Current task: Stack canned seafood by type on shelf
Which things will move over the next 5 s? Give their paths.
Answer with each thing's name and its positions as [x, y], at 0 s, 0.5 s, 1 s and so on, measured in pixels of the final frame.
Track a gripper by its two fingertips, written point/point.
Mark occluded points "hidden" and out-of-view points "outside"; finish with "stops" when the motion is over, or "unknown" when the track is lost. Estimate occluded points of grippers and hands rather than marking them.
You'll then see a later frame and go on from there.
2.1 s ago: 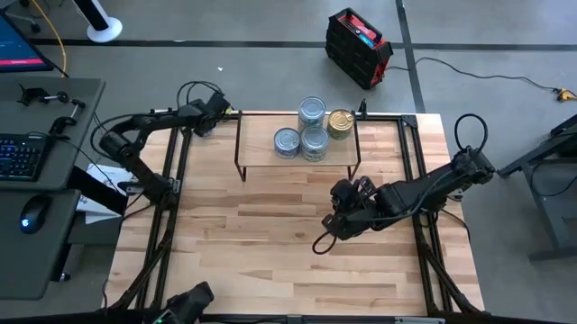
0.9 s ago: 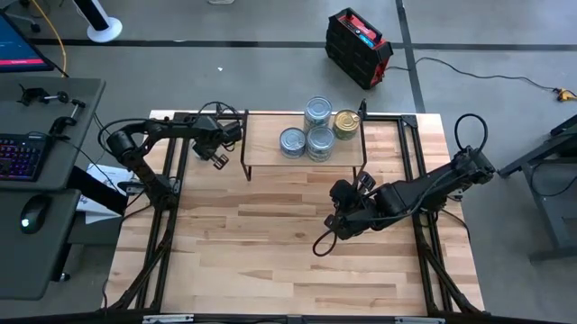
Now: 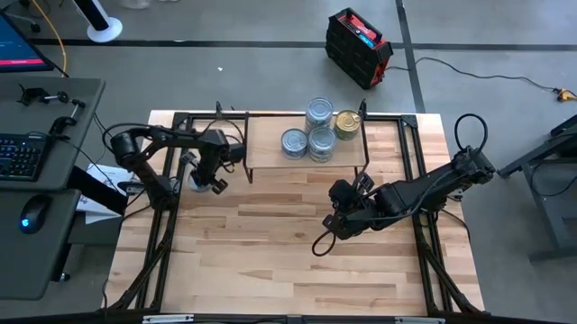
silver can with blue label: [200, 180] [194, 190] [193, 191] [193, 191] hidden hidden hidden hidden hidden hidden [251, 251]
robot's left gripper: [197, 185]/[197, 185] [192, 193]/[192, 193] [190, 196]/[190, 196] [200, 185]/[200, 185] [202, 184]/[202, 184] [203, 180]/[203, 180] [200, 183]/[200, 183] [201, 202]/[201, 202] [235, 253]/[235, 253] [283, 236]/[283, 236] [255, 201]/[255, 201]

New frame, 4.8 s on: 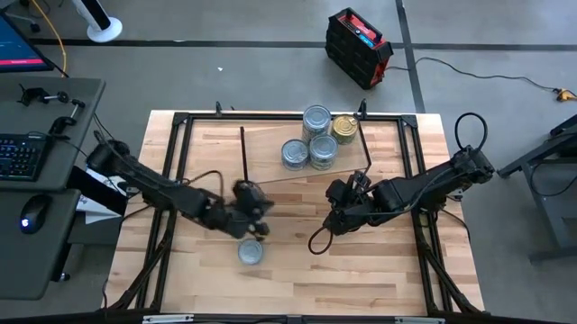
wooden shelf with black frame: [305, 153] [305, 153] [303, 150] [300, 144] stops
silver can with blue label: [295, 154] [295, 154] [293, 151] [289, 145] stops
robot's left gripper: [277, 206]/[277, 206] [255, 199]/[255, 199] [255, 182]/[255, 182] [244, 161]/[244, 161] [241, 215]/[241, 215] [242, 251]/[242, 251] [244, 255]/[244, 255] [249, 249]/[249, 249] [250, 246]/[250, 246] [248, 238]/[248, 238] [262, 227]/[262, 227]
robot's right gripper: [330, 199]/[330, 199] [329, 195]/[329, 195] [328, 195]/[328, 195] [325, 196]/[325, 196] [304, 229]/[304, 229] [276, 255]/[276, 255] [268, 254]/[268, 254] [262, 259]/[262, 259] [254, 252]/[254, 252] [255, 243]/[255, 243] [265, 233]/[265, 233]

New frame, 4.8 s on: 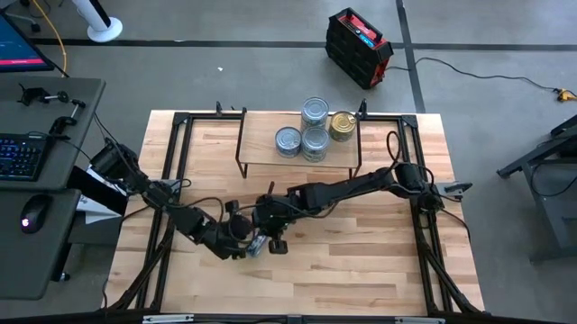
silver can with blue label: [257, 244] [257, 244] [258, 244] [258, 244] [258, 242] [259, 241] [260, 248] [260, 261] [260, 267] [261, 264] hidden
robot's left gripper: [256, 228]/[256, 228] [266, 226]/[266, 226] [243, 235]/[243, 235] [232, 264]/[232, 264] [232, 265]/[232, 265] [236, 260]/[236, 260] [233, 252]/[233, 252] [232, 251]/[232, 251] [242, 277]/[242, 277] [245, 259]/[245, 259] [257, 249]/[257, 249]
robot's right gripper: [259, 236]/[259, 236] [270, 228]/[270, 228] [265, 232]/[265, 232] [258, 231]/[258, 229] [269, 247]/[259, 233] [265, 244]/[255, 230] [268, 251]/[261, 235] [270, 257]/[257, 244] [274, 242]/[264, 228] [291, 261]/[291, 261] [269, 262]/[269, 262]

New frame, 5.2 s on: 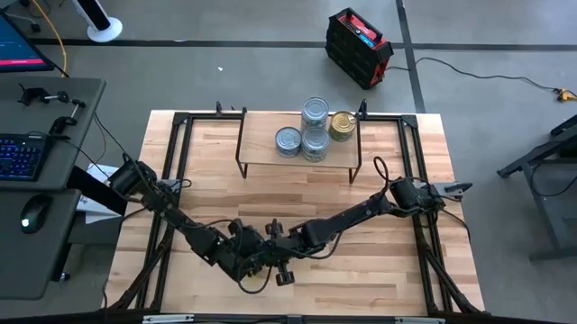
silver can with blue label: hidden [262, 255] [263, 255] [263, 253] [263, 250] [273, 168] [283, 137] stops
robot's left gripper: [262, 245]/[262, 245] [248, 235]/[248, 235] [231, 242]/[231, 242] [231, 243]/[231, 243] [236, 233]/[236, 233] [238, 207]/[238, 207] [241, 197]/[241, 197] stops
robot's right gripper: [266, 260]/[266, 260] [268, 262]/[268, 262] [269, 251]/[265, 239] [270, 255]/[261, 239] [269, 251]/[266, 245] [269, 176]/[269, 169] [288, 138]/[288, 131] [288, 140]/[288, 130] [287, 141]/[288, 131] [285, 150]/[287, 131] [281, 143]/[289, 122]

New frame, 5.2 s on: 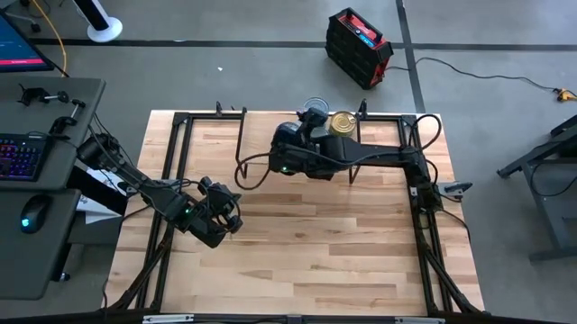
robot's left gripper: [241, 195]/[241, 195] [241, 196]/[241, 196] [241, 194]/[241, 194] [241, 194]/[241, 194] [241, 196]/[241, 196] [241, 197]/[241, 197] [241, 197]/[241, 197] [241, 196]/[241, 196] [241, 194]/[241, 194] [248, 190]/[248, 190] [260, 167]/[260, 167]
robot's right gripper: [285, 133]/[298, 114] [299, 122]/[314, 111] [298, 137]/[298, 137] [290, 164]/[290, 164] [303, 171]/[303, 171] [284, 176]/[284, 176] [289, 163]/[289, 163] [292, 156]/[292, 156] [285, 158]/[285, 158] [296, 187]/[296, 187] [344, 170]/[344, 170]

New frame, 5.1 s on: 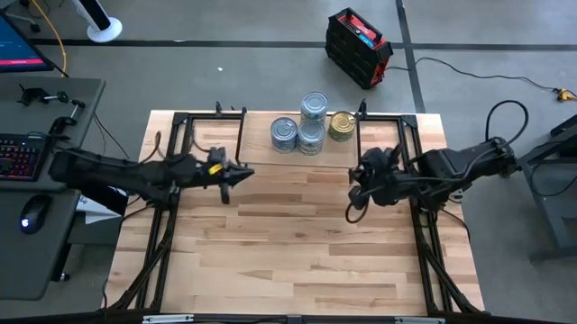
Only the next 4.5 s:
robot's left gripper: [256, 171]/[256, 171] [233, 172]/[233, 172] [234, 178]/[234, 178] [234, 178]/[234, 178] [234, 178]/[234, 178] [234, 178]/[234, 178] [222, 164]/[222, 164] [220, 164]/[220, 164] [224, 183]/[224, 183] [223, 200]/[223, 200]
robot's right gripper: [348, 173]/[348, 173] [352, 184]/[352, 184] [346, 207]/[346, 207] [348, 185]/[348, 185] [356, 192]/[356, 192] [355, 194]/[355, 194] [364, 185]/[364, 185] stops

